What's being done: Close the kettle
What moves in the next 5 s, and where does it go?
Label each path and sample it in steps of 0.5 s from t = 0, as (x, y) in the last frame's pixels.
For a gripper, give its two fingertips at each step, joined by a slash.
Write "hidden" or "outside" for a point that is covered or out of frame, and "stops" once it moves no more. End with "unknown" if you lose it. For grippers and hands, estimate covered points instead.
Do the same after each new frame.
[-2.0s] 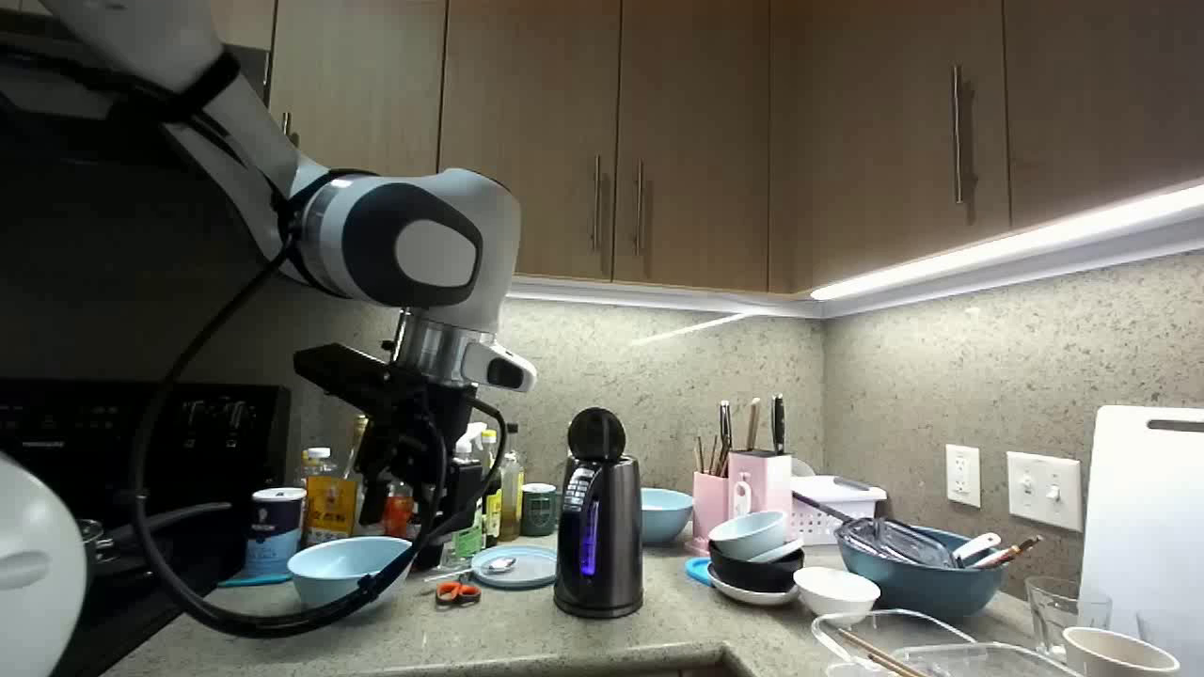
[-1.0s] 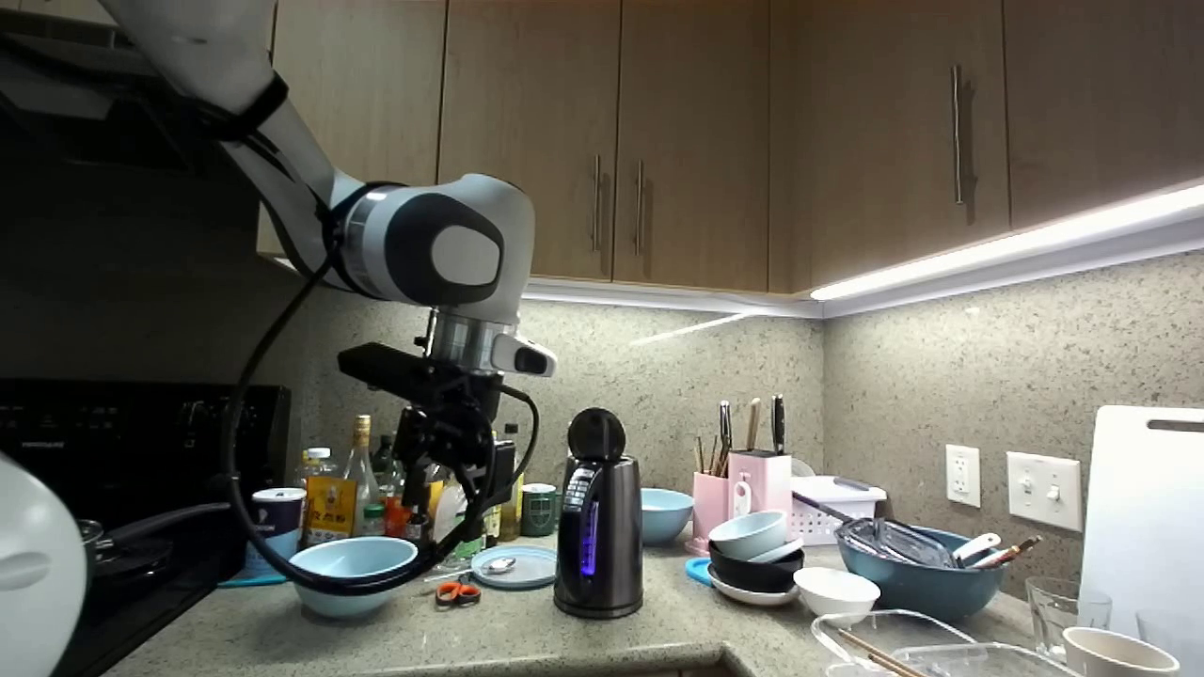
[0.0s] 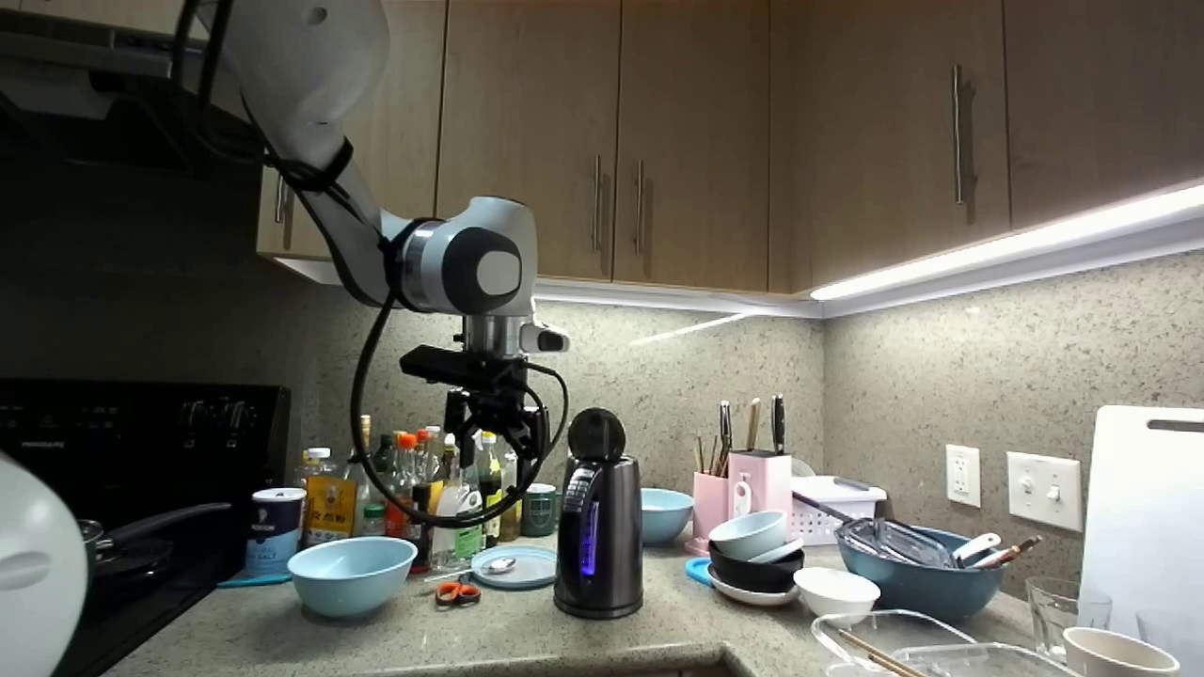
gripper: (520, 484)/(469, 467) (568, 443)/(518, 439) (619, 411)/(572, 418) (625, 424)/(578, 431) (635, 428)/(589, 433) (636, 440)/(591, 445) (629, 446)/(584, 451) (629, 451)/(584, 457) (622, 479)/(573, 488) (614, 420)/(568, 431) (601, 391)/(555, 396)

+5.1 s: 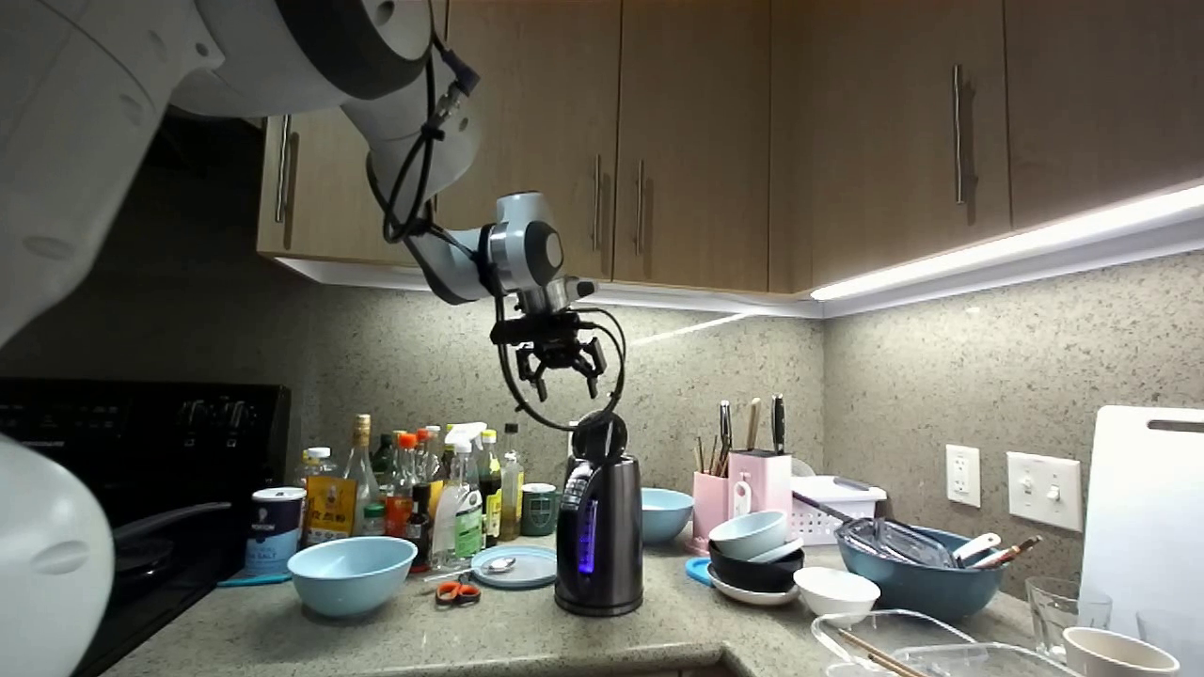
gripper: (592, 396)/(546, 400) (560, 420)/(515, 414) (579, 443)/(535, 436) (583, 442)/(538, 439) (593, 426)/(548, 426) (607, 427)/(562, 428) (606, 440)/(561, 440) (608, 450)/(563, 449) (605, 455)/(560, 449) (602, 495)/(553, 485) (600, 491)/(552, 482)

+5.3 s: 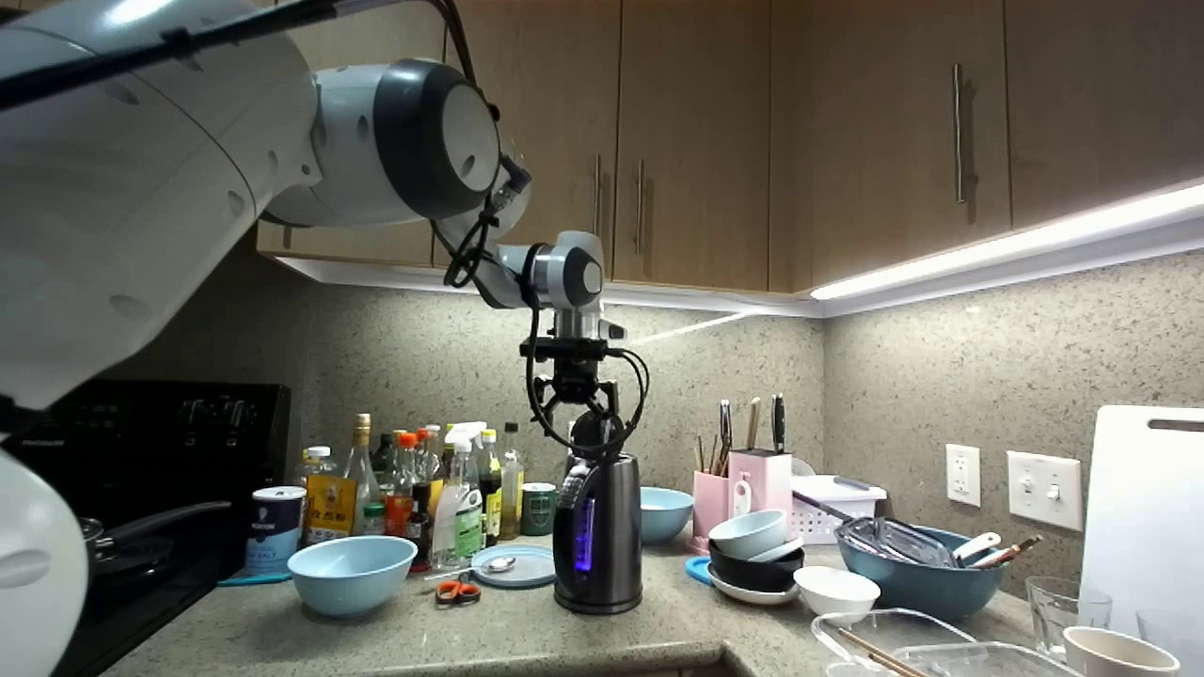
gripper: (597, 442)/(550, 437) (586, 388)/(540, 387) (582, 404)/(536, 403) (602, 424)/(557, 423) (612, 431)/(567, 433) (612, 438)/(567, 441) (615, 458)/(570, 459) (616, 459)/(570, 459) (616, 461)/(570, 461) (605, 439)/(560, 443) (580, 405)/(536, 410)

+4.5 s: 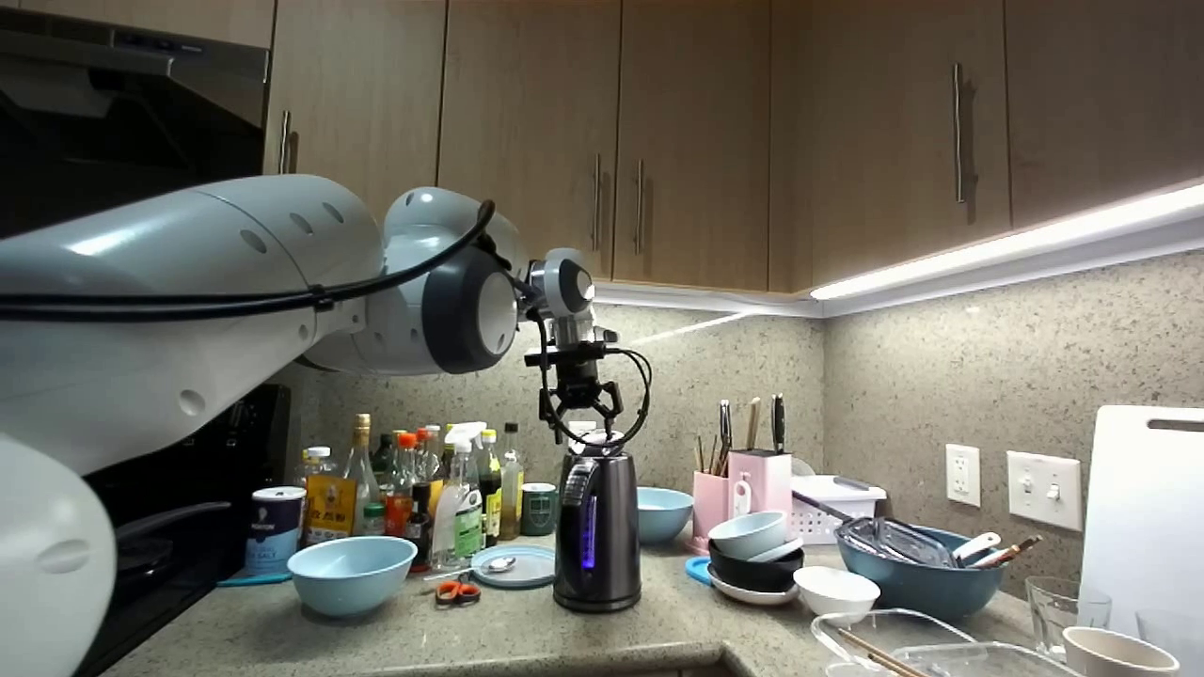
gripper: (607, 441)/(562, 445) (580, 406)/(536, 411) (583, 398)/(538, 404) (572, 374)/(524, 381) (575, 412)/(529, 408) (576, 424)/(531, 416) (583, 427)/(538, 420) (599, 421)/(555, 419) (601, 423)/(557, 420) (604, 440)/(560, 437) (603, 447)/(558, 444)

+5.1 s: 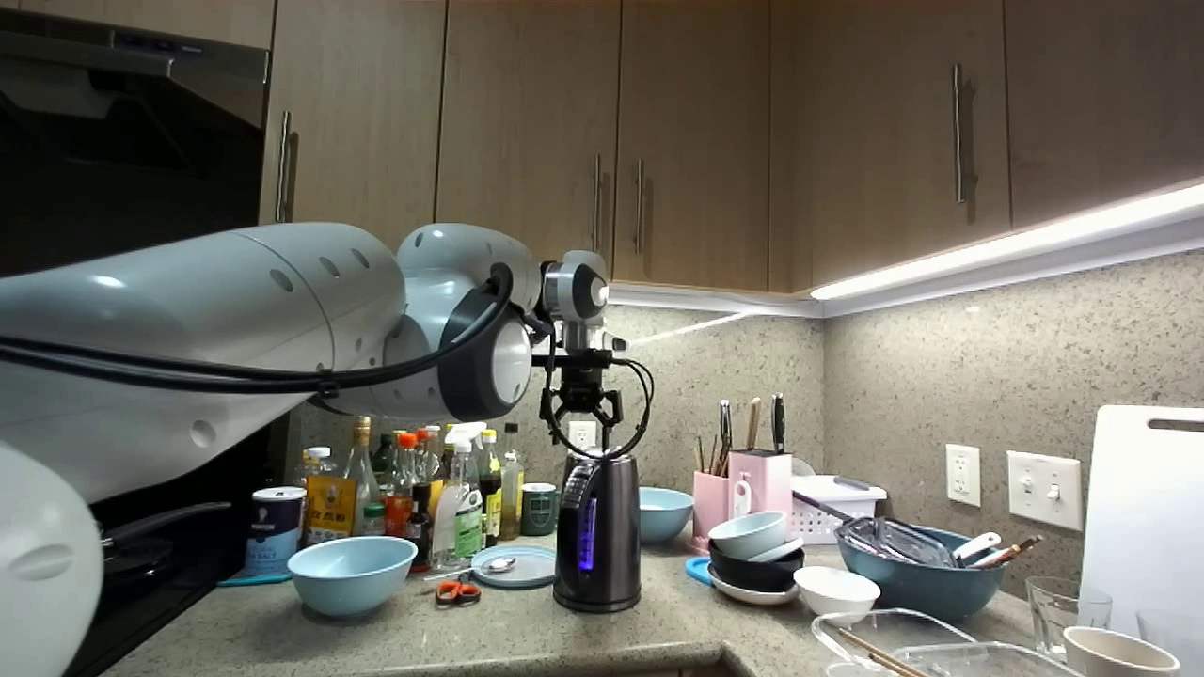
gripper: (603, 448)/(558, 446) (606, 459)/(561, 455) (608, 467)/(563, 464) (607, 466)/(562, 462) (602, 464)/(556, 461) (604, 464)/(558, 463) (608, 461)/(564, 461) (620, 461)/(575, 464) stops

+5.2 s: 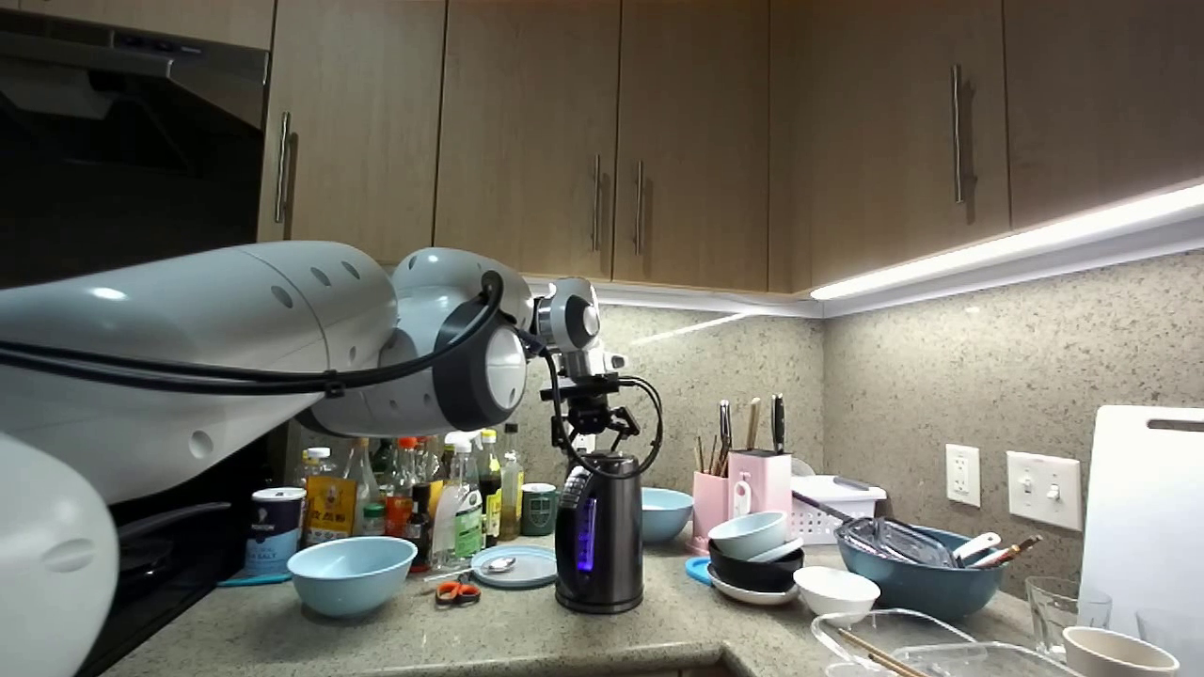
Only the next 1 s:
gripper: (619, 463)/(575, 468) (598, 445)/(554, 453) (576, 391)/(535, 405)

